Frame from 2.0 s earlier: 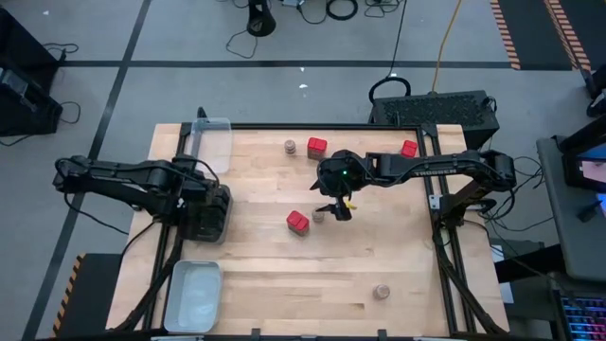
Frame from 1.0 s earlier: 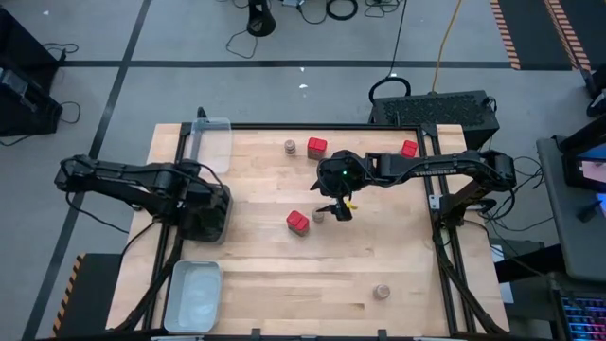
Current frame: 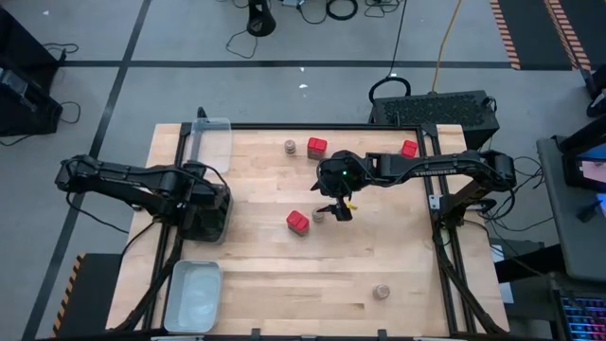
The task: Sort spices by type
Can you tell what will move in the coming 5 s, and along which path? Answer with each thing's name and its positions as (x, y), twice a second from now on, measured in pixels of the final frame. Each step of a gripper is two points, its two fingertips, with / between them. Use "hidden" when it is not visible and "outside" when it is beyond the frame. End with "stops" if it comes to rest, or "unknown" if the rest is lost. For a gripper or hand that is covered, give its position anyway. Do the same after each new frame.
robot's left gripper: (195, 185)/(206, 188) (198, 183)/(209, 188) (245, 179)/(251, 189) (271, 201)/(269, 214) (265, 196)/(263, 209) (252, 179)/(254, 192) (253, 181)/(254, 194) stops
robot's right gripper: (317, 211)/(312, 192) (317, 211)/(312, 192) (315, 211)/(310, 191) (311, 213)/(309, 194) (317, 203)/(321, 184) (335, 187)/(343, 169) (340, 172)/(349, 156) (319, 156)/(328, 141) (316, 154)/(322, 139) stops

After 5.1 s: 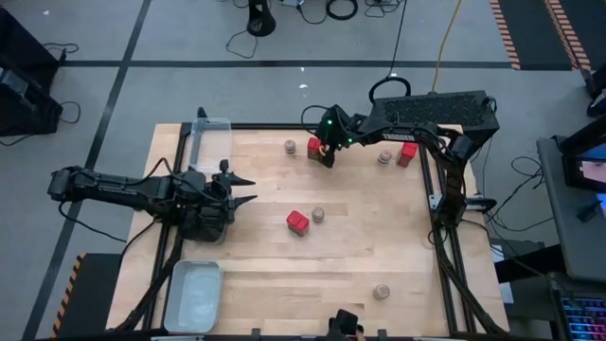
red-lidded spice tin: (316, 149) (316, 149) (316, 149) (318, 151) (312, 167) (303, 188) (301, 192) (302, 192) (302, 192) (301, 191) (295, 183)
robot's left gripper: (256, 184)/(258, 196) (256, 184)/(258, 196) (256, 184)/(258, 196) (257, 183)/(258, 195) (259, 179)/(260, 192) (277, 173)/(278, 187) (293, 176)/(295, 196) (300, 177)/(301, 200) (301, 179)/(302, 201) (301, 182)/(302, 198) (297, 176)/(298, 191)
robot's right gripper: (316, 154)/(322, 140) (318, 154)/(323, 143) (318, 153)/(322, 144) (319, 150)/(323, 141) (317, 171)/(318, 160) (308, 194)/(308, 181) (307, 197)/(306, 184) (307, 197)/(306, 184) (306, 197)/(305, 184) (306, 197)/(305, 184) (308, 195)/(307, 178)

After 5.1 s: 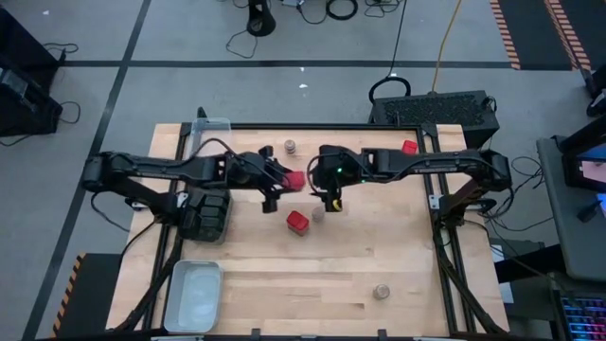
red-lidded spice tin: (294, 181) (251, 144) (223, 129) (216, 128) (219, 129) (222, 133) stops
robot's left gripper: (291, 172)/(293, 187) (247, 134)/(253, 147) (211, 120)/(223, 127) (206, 123)/(219, 127) (209, 123)/(222, 127) (214, 126)/(227, 130) (215, 129)/(228, 133) (215, 128)/(231, 133) (226, 125)/(239, 133) (258, 153)/(261, 168) (265, 169)/(264, 186)
robot's right gripper: (310, 193)/(309, 175) (316, 190)/(315, 172) (318, 192)/(318, 174) (319, 193)/(318, 175) (318, 192)/(317, 174) (319, 193)/(319, 175) (318, 193)/(318, 175) (318, 193)/(318, 175) (318, 193)/(318, 175) (344, 182)/(351, 167) (381, 154)/(396, 145)

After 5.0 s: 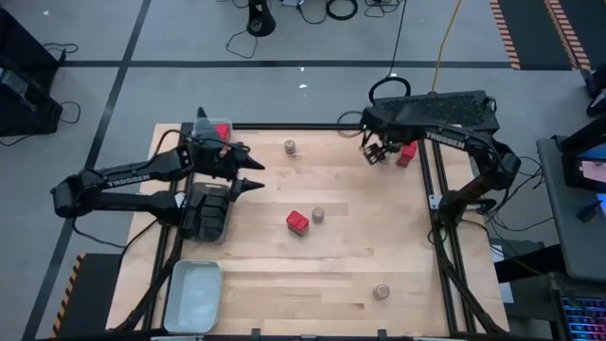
red-lidded spice tin: (406, 153) (406, 153) (406, 153) (404, 152) (402, 151) (402, 151) (402, 151) (402, 151) (402, 151) (401, 151) (397, 133)
robot's right gripper: (381, 154)/(396, 145) (400, 141)/(417, 138) (398, 148)/(414, 146) (393, 144)/(409, 143) (399, 144)/(415, 143) (396, 148)/(412, 147) (396, 146)/(412, 145) (396, 147)/(412, 146) (394, 149)/(410, 146) (397, 150)/(407, 149) (395, 139)/(406, 137)

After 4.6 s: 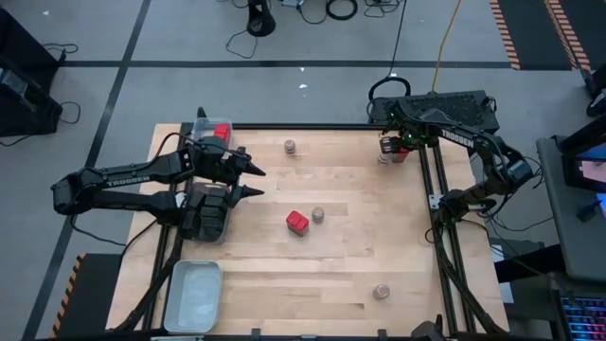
red-lidded spice tin: (401, 151) (396, 129) (347, 148) (321, 182) (311, 204) (308, 206) (308, 205) (306, 204) (304, 203) stops
robot's left gripper: (266, 175)/(264, 193) (267, 174)/(265, 192) (274, 173)/(272, 191) (289, 173)/(289, 191) (299, 182)/(298, 200) (304, 185)/(302, 204) (308, 188)/(307, 207) stops
robot's right gripper: (397, 150)/(407, 149) (394, 133)/(404, 130) (352, 150)/(358, 143) (326, 190)/(327, 179) (317, 207)/(316, 195) (316, 210)/(316, 198) (316, 208)/(316, 196) (314, 207)/(313, 195) (312, 206)/(311, 194) stops

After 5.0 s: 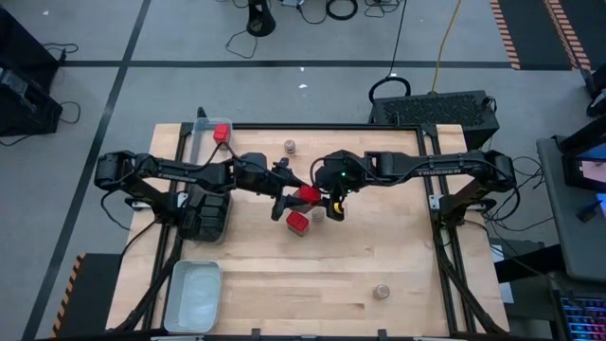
red-lidded spice tin: (222, 136) (222, 136) (222, 136) (222, 136) (222, 136) (221, 138) (221, 143) (222, 149) stops
red-lidded spice tin: (304, 199) (295, 186) (254, 149) (219, 124) (209, 120) (212, 122) (215, 126) (217, 131) stops
robot's left gripper: (309, 188)/(308, 202) (301, 175)/(301, 189) (253, 135)/(261, 148) (208, 117)/(222, 121) (200, 114)/(214, 116) (204, 114)/(217, 117) (208, 117)/(221, 121) (209, 122)/(222, 126) stops
robot's right gripper: (312, 204)/(312, 189) (314, 192)/(315, 176) (323, 180)/(326, 164) (322, 195)/(326, 180) (321, 209)/(323, 193) stops

